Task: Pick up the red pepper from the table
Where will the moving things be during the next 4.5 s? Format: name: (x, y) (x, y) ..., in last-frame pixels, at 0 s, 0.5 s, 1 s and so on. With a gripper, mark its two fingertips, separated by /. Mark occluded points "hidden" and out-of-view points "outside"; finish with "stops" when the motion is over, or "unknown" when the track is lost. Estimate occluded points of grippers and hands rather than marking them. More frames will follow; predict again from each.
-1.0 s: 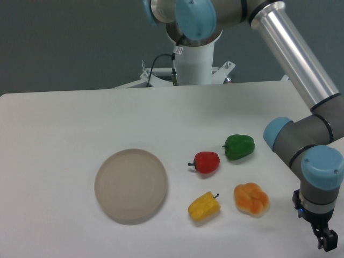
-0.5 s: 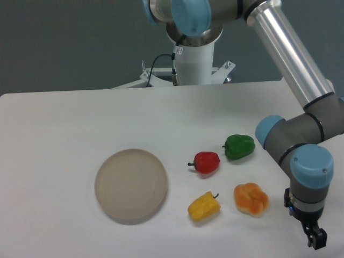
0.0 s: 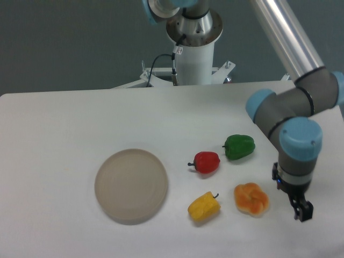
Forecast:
red pepper: (206, 162) (206, 162) (206, 162) (206, 162) (206, 162) (206, 162) (206, 162) (217, 166) (232, 171) (244, 175)
gripper: (298, 217)/(282, 189) (272, 178)/(258, 153) (239, 162)/(226, 138) (219, 166)/(205, 143) (216, 170)/(204, 147) (215, 172)/(203, 149) (211, 174)/(200, 152) (212, 172)/(205, 159) (227, 177)/(219, 164) (255, 189)/(247, 173)

